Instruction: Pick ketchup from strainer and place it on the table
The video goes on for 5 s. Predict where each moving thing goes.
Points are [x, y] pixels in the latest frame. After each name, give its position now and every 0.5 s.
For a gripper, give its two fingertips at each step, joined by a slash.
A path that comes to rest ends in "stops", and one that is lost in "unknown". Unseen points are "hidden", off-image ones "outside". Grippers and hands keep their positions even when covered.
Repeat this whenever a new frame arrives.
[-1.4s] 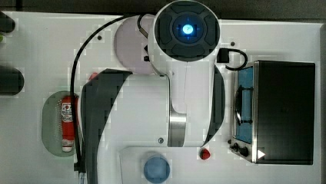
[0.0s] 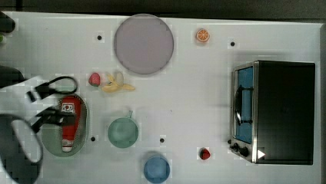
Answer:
red ketchup bottle: [70, 121] [70, 121] [70, 121] [70, 121] [71, 121] [70, 119] [63, 118] [50, 115] [73, 103] hidden hidden
gripper: [70, 116]/[38, 109] [40, 135]/[9, 135] [65, 122]/[39, 123] [75, 121]/[52, 121] [76, 122]/[55, 122] [76, 120]/[61, 120] [72, 123]/[56, 121] [53, 122]/[34, 120] [78, 109]/[58, 107] [142, 84]/[123, 82] [194, 91]/[176, 86]

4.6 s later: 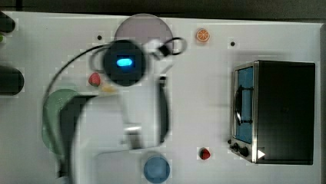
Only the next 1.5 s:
gripper: [150, 83]/[131, 81] [196, 93]/[179, 88] [189, 106]/[173, 102] [179, 113]/[158, 109]

